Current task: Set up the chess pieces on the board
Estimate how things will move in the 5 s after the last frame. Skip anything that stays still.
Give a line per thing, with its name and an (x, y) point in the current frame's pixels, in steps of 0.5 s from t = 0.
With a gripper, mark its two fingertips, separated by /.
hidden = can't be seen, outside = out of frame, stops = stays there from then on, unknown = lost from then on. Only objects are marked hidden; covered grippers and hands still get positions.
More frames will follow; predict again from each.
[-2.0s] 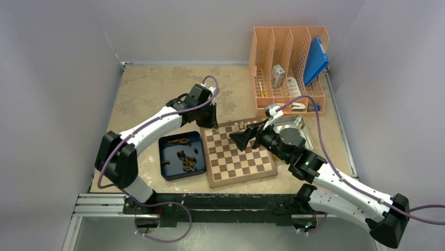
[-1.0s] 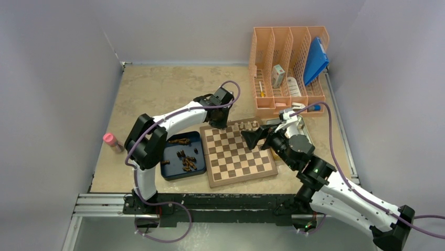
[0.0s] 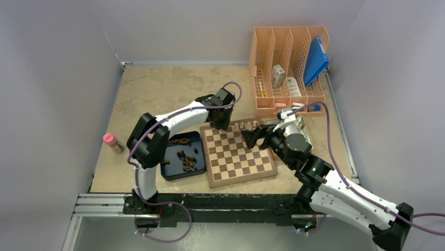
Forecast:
light wooden chess pawn: hidden hidden hidden hidden (281, 135) hidden hidden hidden hidden (280, 108) (265, 112)
light wooden chess piece: hidden hidden hidden hidden (281, 135) hidden hidden hidden hidden (278, 112) (264, 117)
robot's left gripper: (221, 128)/(226, 130) (219, 121)/(229, 123) (203, 111)/(219, 114) (188, 125)/(205, 130) (185, 131)/(201, 138) (185, 131)/(200, 139) (185, 132)/(201, 139) (185, 132)/(201, 139) (186, 133)/(201, 140) (189, 137)/(208, 142) (209, 138)/(224, 143)
robot's right gripper: (242, 130)/(260, 125) (241, 130)/(259, 127) (241, 129)/(260, 130) (265, 118)/(275, 122) (279, 120)/(287, 126) (280, 128)/(284, 132) (279, 130)/(281, 132) (279, 129)/(280, 130) (280, 121)/(281, 122) (278, 119)/(279, 119) (264, 119)/(266, 119)

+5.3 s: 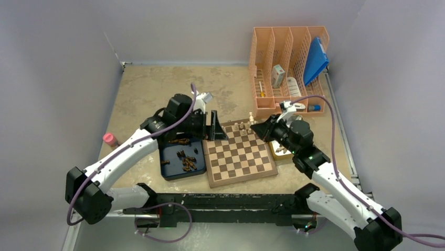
light wooden chess pawn: (251, 115) (243, 122) (235, 128) (229, 134) (226, 135) (223, 132) (221, 132) (220, 134) (218, 136) stops
light wooden chess piece: (252, 121) (244, 127) (237, 134) (231, 139) (229, 140) (233, 139) (239, 138) stops
robot's left gripper: (215, 136)/(227, 137) (220, 121)/(227, 121) (225, 126)/(229, 125) (227, 129)/(228, 129) (226, 131)/(227, 130) (223, 129)/(224, 129) (220, 129)/(221, 129) (220, 132)/(221, 132) stops
robot's right gripper: (251, 125)/(253, 125) (236, 138)/(237, 137) (232, 141)/(233, 140) (230, 142)/(231, 141) (230, 143)/(231, 142) (232, 142)/(233, 141) (239, 141)/(240, 140) stops

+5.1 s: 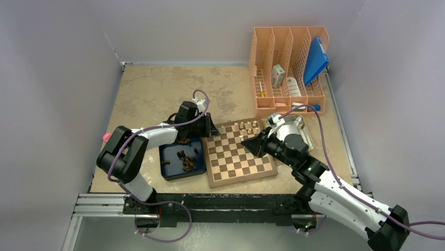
light wooden chess piece: (241, 138) (241, 138) (241, 138) (240, 138) (238, 139) (233, 139) (228, 139) stops
robot's left gripper: (218, 134)/(219, 133) (219, 135)/(220, 135) (217, 136)/(219, 136) (216, 131)/(220, 131) (220, 137)/(223, 138) (221, 148)/(220, 143) (224, 145)/(221, 137) (231, 144)/(226, 136) stops
robot's right gripper: (242, 141)/(243, 140) (242, 141)/(243, 141) (242, 141)/(243, 141) (242, 141)/(243, 141) (238, 142)/(239, 141) (235, 140)/(235, 140) (230, 141)/(230, 141) (228, 141)/(228, 140) (229, 142)/(229, 142) stops

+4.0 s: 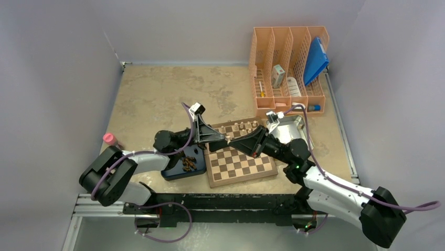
light wooden chess piece: (228, 139) (228, 141) (227, 142) (227, 143) (228, 145) (229, 147) (229, 148) (228, 151) (226, 152) stops
robot's left gripper: (230, 142)/(225, 136) (229, 142)/(222, 137) (229, 143)/(223, 137) (229, 144)/(225, 137) (229, 145)/(226, 138) (229, 144)/(227, 139) (229, 141)/(228, 140) (223, 132)/(224, 131) (219, 135)/(222, 137) (224, 144)/(226, 147) (229, 149)/(231, 151)
robot's right gripper: (229, 142)/(229, 142) (229, 143)/(229, 142) (227, 145)/(227, 144) (227, 147)/(227, 147) (226, 151)/(226, 150) (226, 153)/(226, 152) (225, 154)/(226, 153) (226, 155)/(227, 155) (224, 156)/(224, 155) stops

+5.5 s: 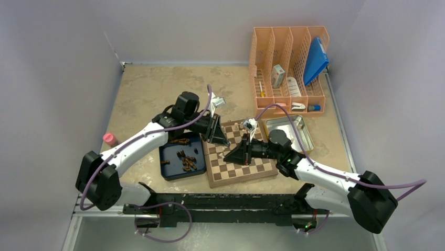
light wooden chess piece: (224, 153) (229, 147) hidden hidden hidden (228, 141) (222, 141) (216, 141) (214, 141) (214, 142) (218, 146)
robot's left gripper: (228, 143)/(229, 144) (215, 124)/(217, 124) (203, 123)/(205, 124) (203, 130)/(205, 130) (207, 134)/(209, 134) (213, 132)/(215, 132) (216, 130)/(217, 130) (218, 131)/(219, 131) (219, 132)/(220, 132) (215, 135)/(219, 135) (216, 141)/(220, 143)
robot's right gripper: (223, 158)/(224, 157) (229, 150)/(231, 150) (236, 144)/(238, 144) (238, 148)/(240, 147) (237, 142)/(242, 141) (229, 138)/(234, 135) (223, 141)/(228, 137) (216, 141)/(220, 138) (214, 140)/(217, 138) (218, 140)/(219, 139) (218, 148)/(219, 146)

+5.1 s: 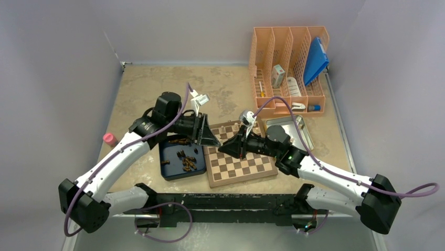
light wooden chess piece: (218, 148) (218, 146) (218, 143) (216, 133) (210, 124) (212, 127) (214, 131) stops
robot's left gripper: (217, 142)/(220, 144) (220, 141)/(222, 142) (220, 140)/(221, 140) (216, 127)/(217, 127) (210, 118)/(211, 118) (211, 121)/(212, 121) (214, 126)/(215, 126) stops
robot's right gripper: (218, 148)/(219, 146) (218, 147)/(219, 146) (218, 147)/(219, 145) (220, 142)/(233, 131) (229, 140)/(244, 133) (234, 141)/(248, 134) stops

